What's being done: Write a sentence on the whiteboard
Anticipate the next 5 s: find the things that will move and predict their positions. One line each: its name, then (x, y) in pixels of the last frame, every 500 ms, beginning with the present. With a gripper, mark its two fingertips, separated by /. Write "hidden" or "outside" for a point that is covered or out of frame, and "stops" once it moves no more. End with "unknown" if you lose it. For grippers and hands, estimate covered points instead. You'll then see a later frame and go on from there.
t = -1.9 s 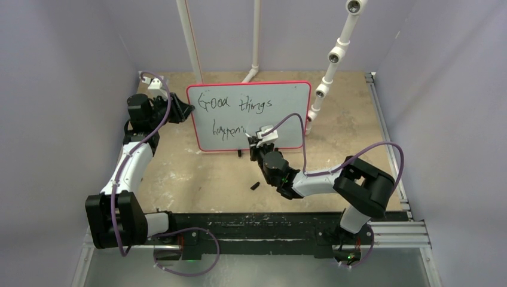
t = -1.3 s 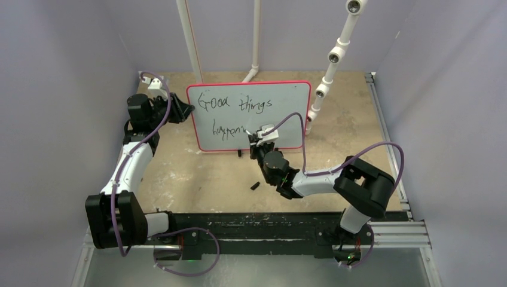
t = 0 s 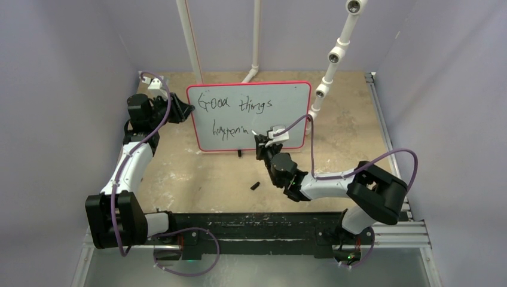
white marker pen: (259, 138) (259, 136) (257, 135) (257, 138) (259, 137) (259, 139) (258, 142) (251, 145) (257, 144) (262, 143) (264, 142)
robot's right gripper: (257, 134)/(258, 134) (257, 132)/(258, 132) (255, 131)/(256, 130) (254, 134)/(255, 133) (256, 134)/(257, 134) (258, 132)/(259, 132) (256, 140)/(257, 140) (245, 138)/(246, 137) (255, 138)/(256, 138) (262, 139)/(263, 138) (263, 137)/(264, 137)

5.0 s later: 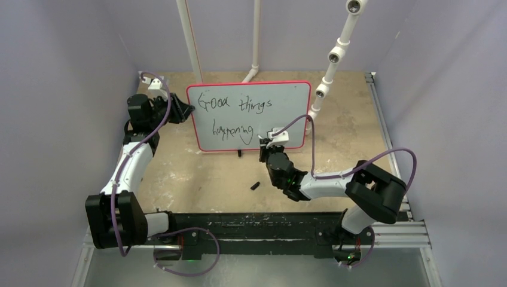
white marker pen: (264, 142) (272, 145) (281, 148) (281, 158) (286, 159) (288, 160) (288, 162) (288, 164) (280, 165) (271, 166) (272, 166)
black marker cap: (255, 186) (255, 186) (255, 186) (255, 186) hidden hidden hidden hidden hidden (254, 170) (253, 169)
robot's left gripper: (189, 106)/(194, 107) (185, 106)/(195, 107) (209, 130)/(220, 135) (254, 186)/(261, 192) (257, 185)/(265, 191) (254, 181)/(262, 187) (255, 184)/(258, 187) (253, 183)/(254, 184) (252, 160)/(253, 161) (252, 169)/(253, 171) (251, 169)/(252, 171)
robot's right gripper: (262, 138)/(263, 138) (274, 134)/(275, 133) (280, 145)/(281, 145) (281, 158)/(282, 158) (288, 157)/(289, 156) (287, 158)/(288, 158) (287, 159)/(288, 159) (287, 161)/(288, 161) (283, 155)/(284, 154) (271, 162)/(271, 162) (273, 163)/(273, 162)

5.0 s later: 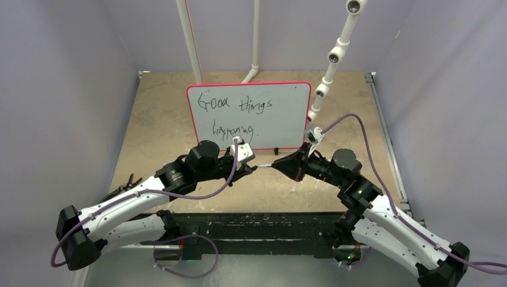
white marker pen: (273, 166) (273, 166) (273, 166) (272, 167) (270, 167) (268, 170) (266, 172) (266, 174) (267, 173) (273, 160) (276, 151)
black marker cap: (253, 169) (252, 169) (252, 170) (253, 170) (251, 171) (249, 175) (247, 179) (233, 197) hidden hidden hidden
robot's left gripper: (251, 169)/(252, 170) (250, 169)/(251, 170) (251, 170)/(251, 171) (251, 170)/(251, 172) (250, 172)/(250, 173) (248, 175)/(248, 177) (246, 178)/(246, 180) (245, 179)/(245, 181) (245, 174)/(245, 175) (232, 159)/(241, 165) (182, 147)/(193, 144)
robot's right gripper: (273, 163)/(273, 162) (273, 163)/(274, 163) (273, 163)/(274, 162) (272, 164)/(273, 163) (270, 166)/(270, 165) (268, 169)/(268, 168) (266, 170)/(266, 170) (265, 170)/(265, 170) (267, 170)/(267, 169) (275, 152)/(276, 152) (276, 148)/(277, 148)

